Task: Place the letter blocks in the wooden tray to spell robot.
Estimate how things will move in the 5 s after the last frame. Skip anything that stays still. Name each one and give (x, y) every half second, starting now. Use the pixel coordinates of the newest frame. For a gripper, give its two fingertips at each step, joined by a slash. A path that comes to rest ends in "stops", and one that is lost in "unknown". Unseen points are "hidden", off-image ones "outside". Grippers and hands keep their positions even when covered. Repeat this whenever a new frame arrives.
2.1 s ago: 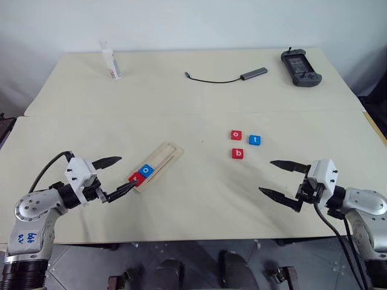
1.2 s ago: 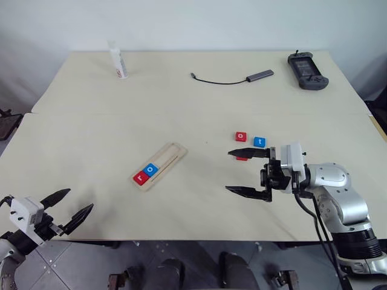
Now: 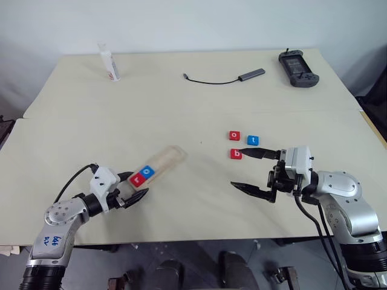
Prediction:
wooden tray: (157, 169) (186, 170) (221, 182) (222, 181) (221, 181) (222, 181) (221, 181) stops
red letter r block: (137, 180) (166, 175) (197, 178) stops
blue letter o block: (147, 172) (182, 169) (216, 179) (216, 178) (215, 178) (216, 179) (215, 179) stops
red letter b block: (236, 154) (242, 155) (239, 154) (239, 154) (238, 154) (239, 155) (238, 154) (237, 154) (243, 153) (272, 162) (278, 176)
left gripper: (134, 172)/(149, 188) (163, 168)/(172, 188) (197, 168)/(198, 192) (186, 166)/(188, 191) (157, 158)/(164, 184) (159, 161)/(168, 186) (159, 161)/(169, 187) (158, 162)/(169, 187) (161, 162)/(172, 188) (175, 162)/(183, 190) (178, 166)/(185, 193)
right gripper: (239, 150)/(230, 182) (260, 157)/(250, 187) (297, 177)/(279, 204) (312, 181)/(289, 204) (319, 172)/(293, 188) (270, 133)/(250, 145) (260, 138)/(241, 148) (251, 142)/(233, 152) (249, 149)/(237, 155) (278, 158)/(266, 164) (285, 166)/(274, 182)

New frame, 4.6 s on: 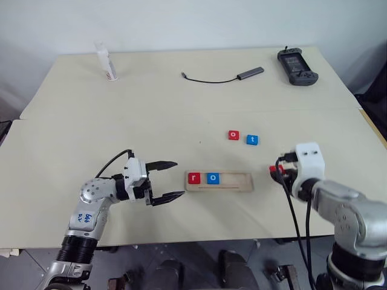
red letter b block: (277, 170) (278, 177) (279, 181) (277, 180) (256, 178) (232, 179) (229, 179) (229, 179) (225, 179) (222, 178) (219, 178)
left gripper: (178, 164)/(186, 192) (178, 166)/(185, 194) (178, 169)/(184, 198) (176, 171)/(182, 200) (174, 169)/(181, 198) (172, 169)/(180, 197) (173, 168)/(181, 197) (175, 167)/(183, 195) (174, 166)/(182, 194) (173, 165)/(180, 193) (169, 159)/(178, 185)
right gripper: (282, 167)/(270, 173) (286, 166)/(275, 185) (284, 168)/(278, 192) (274, 170)/(276, 189) (253, 172)/(255, 185) (229, 171)/(230, 188) (231, 171)/(231, 187) (239, 178)/(239, 181) (261, 173)/(254, 183) (283, 168)/(270, 185) (314, 173)/(289, 187)

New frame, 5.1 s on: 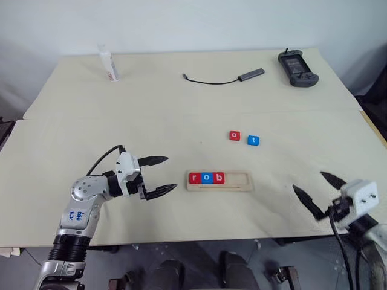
red letter o block: (235, 135) (236, 135) (235, 135) (234, 135) (229, 133) (242, 134) (266, 160) (275, 181) (273, 183) (264, 180) (243, 174)
left gripper: (169, 158)/(178, 184) (171, 152)/(182, 178) (170, 157)/(182, 182) (170, 157)/(182, 182) (169, 157)/(182, 181) (171, 156)/(183, 182) (176, 159)/(186, 184) (177, 161)/(186, 187) (177, 163)/(184, 191) (178, 168)/(184, 198) (175, 169)/(182, 198)
right gripper: (320, 172)/(293, 185) (273, 136)/(253, 149) (262, 135)/(244, 147) (246, 126)/(227, 133) (236, 127)/(224, 134) (247, 130)/(237, 138) (272, 156)/(261, 164) (289, 171)/(272, 185) (282, 170)/(275, 193) (263, 170)/(266, 191) (242, 166)/(244, 182)

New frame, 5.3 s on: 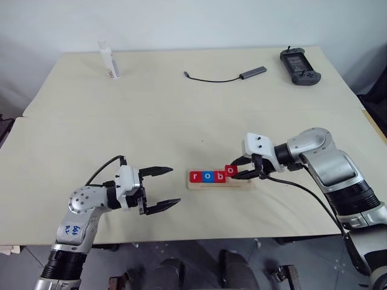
blue letter t block: hidden (253, 138) (252, 138) (253, 138) (257, 139) (257, 139) (254, 139) (253, 138) (257, 151) (265, 172) (267, 177)
left gripper: (174, 169)/(181, 199) (172, 169)/(180, 198) (172, 169)/(181, 198) (173, 166)/(181, 196) (171, 165)/(180, 195) (168, 160)/(178, 188) (169, 157)/(179, 184) (170, 158)/(181, 185) (174, 159)/(184, 187) (182, 162)/(189, 190) (182, 162)/(189, 192)
right gripper: (230, 164)/(231, 178) (227, 164)/(230, 190) (246, 173)/(247, 186) (238, 175)/(238, 177) (259, 167)/(254, 176) (294, 164)/(277, 179) (282, 147)/(261, 159) (261, 134)/(244, 142) (262, 146)/(248, 153) (270, 168)/(257, 175) (279, 167)/(261, 177)

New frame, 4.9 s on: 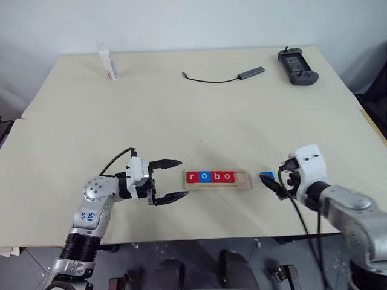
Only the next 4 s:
blue letter t block: (267, 177) (266, 176) (266, 177) (253, 176) (242, 176) (241, 176) (242, 177) (243, 178) (246, 180)
left gripper: (182, 163)/(189, 192) (180, 162)/(187, 192) (178, 165)/(187, 195) (177, 165)/(186, 194) (176, 165)/(186, 194) (175, 164)/(186, 193) (173, 163)/(184, 192) (171, 162)/(181, 191) (163, 162)/(174, 190)
right gripper: (280, 167)/(259, 174) (275, 166)/(272, 190) (267, 170)/(268, 184) (255, 169)/(257, 183) (244, 168)/(245, 182) (247, 161)/(248, 180) (250, 159)/(251, 174) (253, 157)/(253, 169) (265, 169)/(263, 187)

